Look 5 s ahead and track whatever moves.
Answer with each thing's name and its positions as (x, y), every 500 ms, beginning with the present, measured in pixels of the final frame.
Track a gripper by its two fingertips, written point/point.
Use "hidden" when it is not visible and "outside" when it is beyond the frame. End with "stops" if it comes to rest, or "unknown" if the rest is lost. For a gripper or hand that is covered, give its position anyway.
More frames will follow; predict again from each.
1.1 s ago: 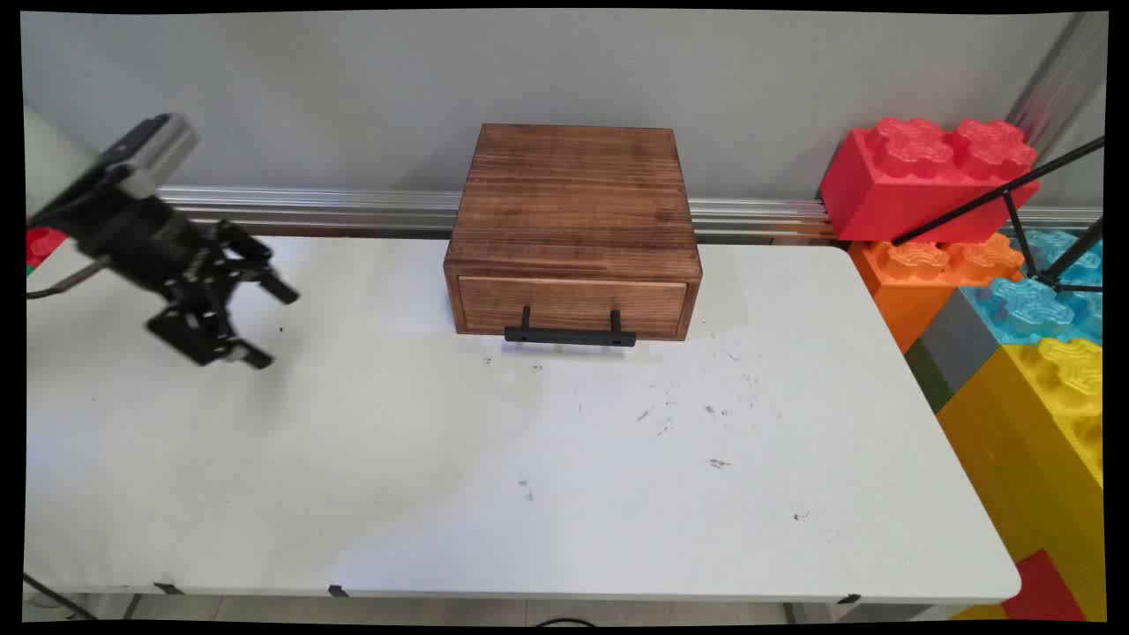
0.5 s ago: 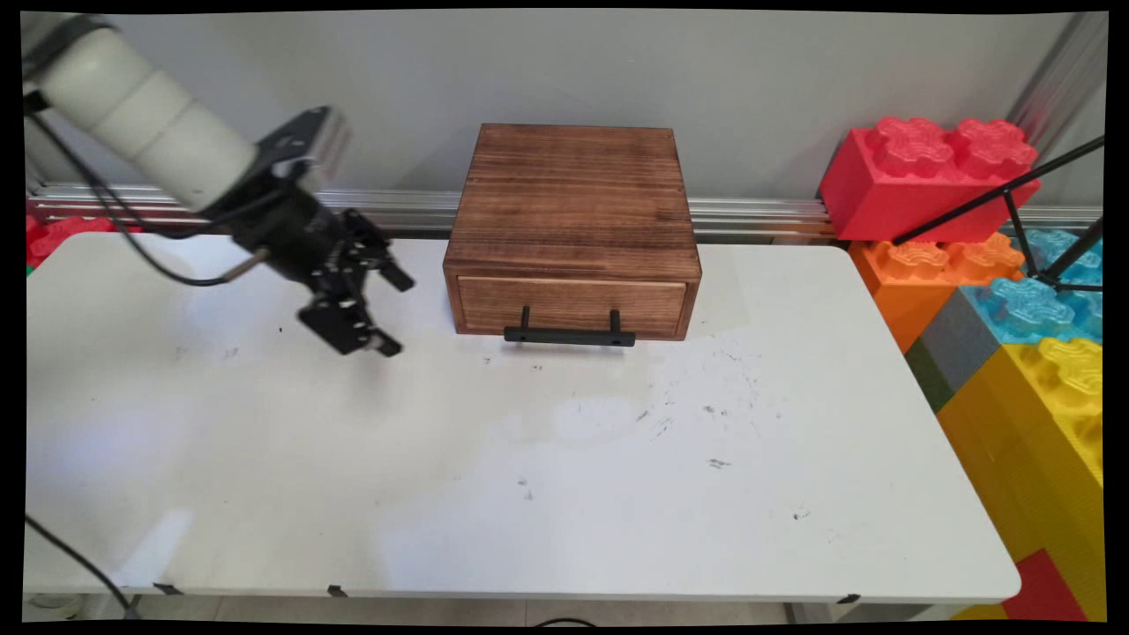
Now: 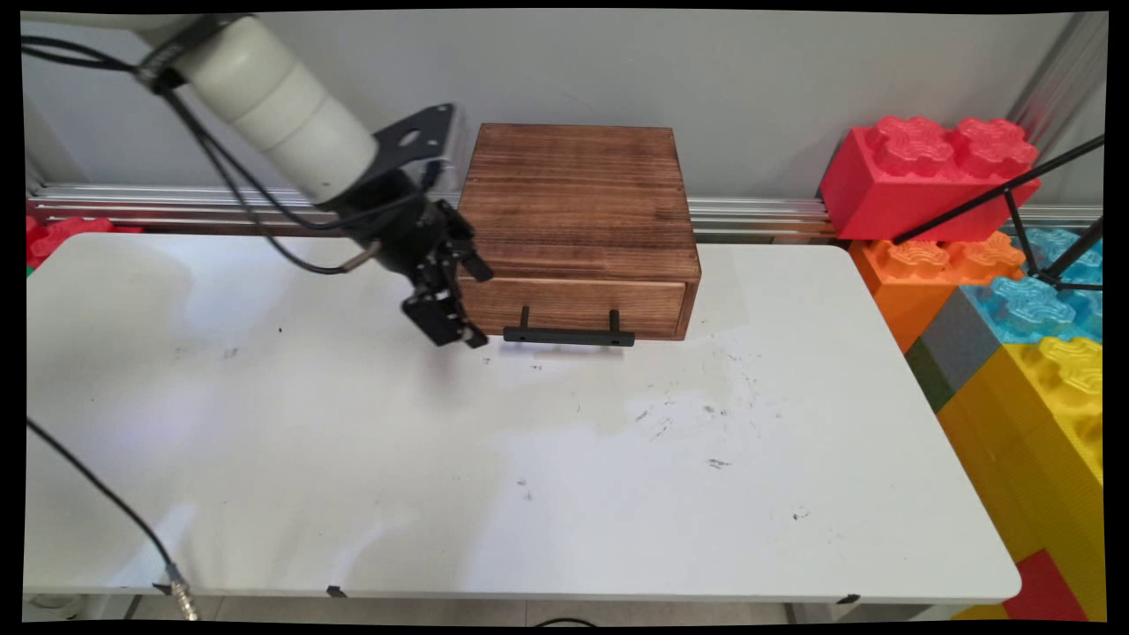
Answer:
wooden drawer with black handle: (573, 250) (573, 250) (573, 250) (573, 250) (573, 250) (573, 250) (573, 251) (573, 255) (573, 272) (573, 292) (572, 314)
robot gripper: (482, 342)/(487, 275) (526, 341)/(532, 275) (543, 354)/(544, 291) (555, 371)/(554, 310) (566, 380)/(564, 320) (574, 385)/(570, 327) (579, 391)/(574, 331) (584, 400)/(577, 338) (578, 427)/(572, 361) (574, 461)/(568, 390) (575, 495)/(568, 421)

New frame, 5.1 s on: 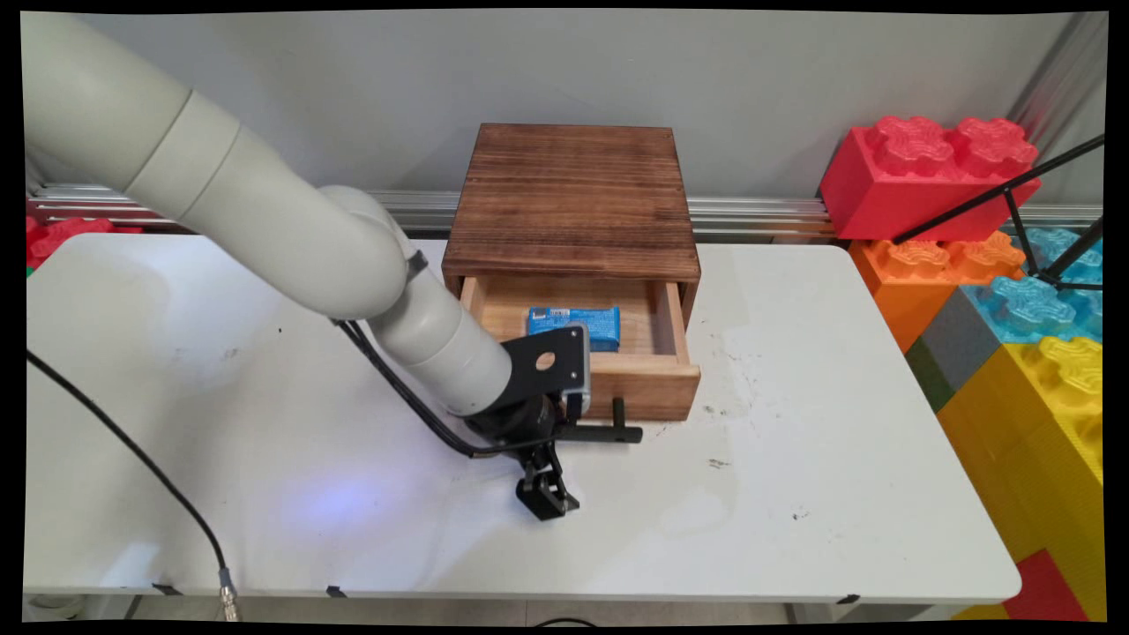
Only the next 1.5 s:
wooden drawer with black handle: (571, 319) (571, 341) (571, 354) (571, 363)
blue snack packet: (573, 328) (571, 350) (571, 363) (571, 372)
robot gripper: (575, 504)/(568, 429) (577, 539)/(568, 458) (572, 561)/(565, 476) (566, 573)/(558, 489)

